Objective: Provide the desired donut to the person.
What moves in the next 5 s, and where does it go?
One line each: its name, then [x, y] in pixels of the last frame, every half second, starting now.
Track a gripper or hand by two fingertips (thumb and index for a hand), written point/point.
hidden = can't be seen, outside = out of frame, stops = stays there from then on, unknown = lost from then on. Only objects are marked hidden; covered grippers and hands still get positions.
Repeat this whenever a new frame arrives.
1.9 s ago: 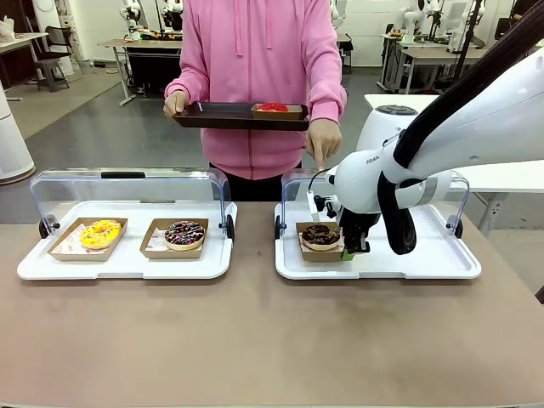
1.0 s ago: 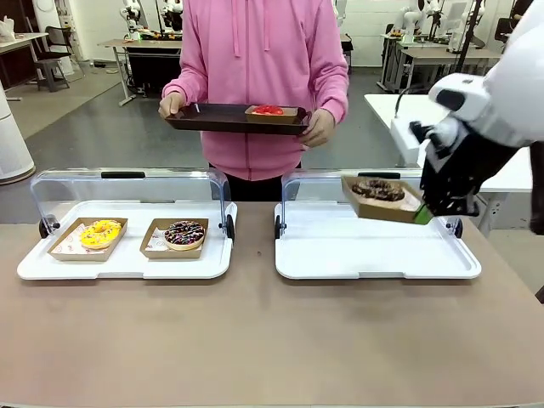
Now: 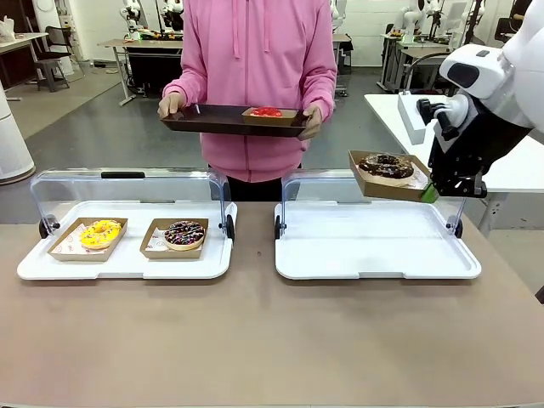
chocolate donut in paper box: [390, 175] [389, 175] [389, 175] [389, 175] [389, 175] [389, 175] [389, 175] [389, 175] [385, 167] [309, 124] [234, 102]
dark brown serving tray: [235, 121] [235, 121] [239, 128] [243, 135] [246, 143] [248, 150] [250, 157] stops
red glazed donut in paper box: [269, 116] [271, 117] [276, 123] [282, 130] [286, 137] [287, 143] [289, 150] stops
hand on the left: [173, 112]/[164, 119] [173, 114]/[165, 120] [170, 119]/[163, 128] [166, 124]/[160, 137] [165, 131]/[160, 146] [167, 139]/[162, 155] [169, 147]/[163, 163] stops
hand on the right: [305, 115]/[300, 138] [307, 115]/[301, 138] [315, 121]/[314, 141] [325, 129]/[328, 144] [330, 136]/[335, 150] [333, 144]/[338, 157] [335, 151]/[340, 165] stops
robot's right gripper: [425, 199]/[425, 200] [425, 199]/[425, 200] [424, 199]/[425, 200] [424, 199]/[425, 200] [424, 199]/[425, 200] [424, 199]/[425, 200] [424, 199]/[425, 200] [424, 199]/[425, 200] [424, 198]/[424, 199] [358, 121]/[358, 121] [246, 109]/[246, 109]

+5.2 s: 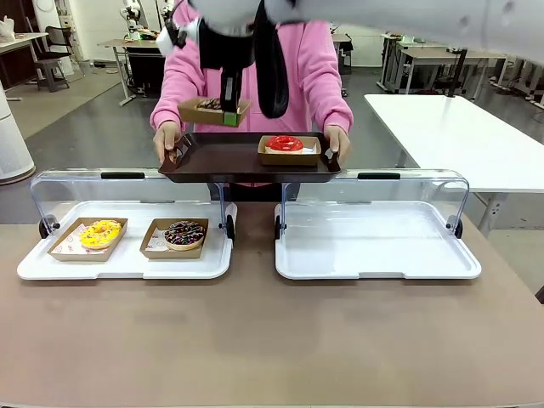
chocolate donut in paper box: [214, 110] [217, 134] [224, 147] [222, 149] [222, 149] [219, 143] [218, 139] [228, 129] [279, 129] [381, 128] [445, 140]
dark brown serving tray: [250, 157] [250, 157] [250, 157] [250, 157] [250, 157] [247, 152] [245, 147] [255, 137] [303, 133] [390, 128] [446, 142]
red glazed donut in paper box: [289, 150] [289, 150] [289, 150] [289, 150] [289, 150] [286, 145] [282, 141] [288, 130] [323, 123] [388, 115] [428, 126]
hand on the left: [169, 149]/[163, 163] [169, 149]/[163, 163] [169, 149]/[163, 163] [169, 149]/[163, 163] [169, 149]/[163, 163] [167, 142]/[161, 157] [168, 136]/[161, 151] [184, 128]/[178, 142] [249, 133]/[247, 144] [378, 143]/[384, 149] [465, 157]/[461, 165]
hand on the right: [334, 151]/[340, 165] [334, 151]/[340, 165] [334, 151]/[340, 165] [334, 151]/[340, 165] [334, 151]/[340, 165] [330, 146]/[336, 160] [325, 141]/[331, 155] [323, 127]/[332, 139] [348, 121]/[358, 126] [390, 105]/[399, 106] [411, 111]/[417, 114]
robot's right gripper: [231, 124]/[231, 124] [235, 147]/[235, 148] [241, 158]/[241, 158] [239, 143]/[238, 164] [234, 133]/[234, 156] [233, 131]/[233, 155] [233, 129]/[232, 152] [232, 130]/[232, 152] [232, 130]/[232, 152] [232, 130]/[232, 152] [274, 114]/[272, 132]

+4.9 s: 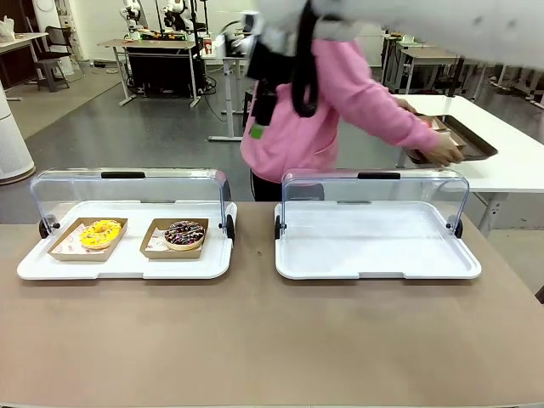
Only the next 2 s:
chocolate donut in paper box: [445, 140] hidden [454, 158] stops
dark brown serving tray: [444, 139] [453, 154] [449, 153] stops
red glazed donut in paper box: [428, 126] hidden [440, 142] stops
hand on the left: [460, 156]/[456, 162] [474, 161]/[472, 173] [447, 164]/[443, 170] [351, 185]/[345, 191] [316, 193]/[308, 200]
hand on the right: [411, 111]/[417, 114] outside [393, 127]/[402, 123] outside [343, 163]/[350, 168]
robot's right gripper: [256, 118]/[255, 138] [362, 130]/[356, 149] [419, 196]/[409, 219] [441, 187]/[429, 207] [440, 168]/[422, 187]

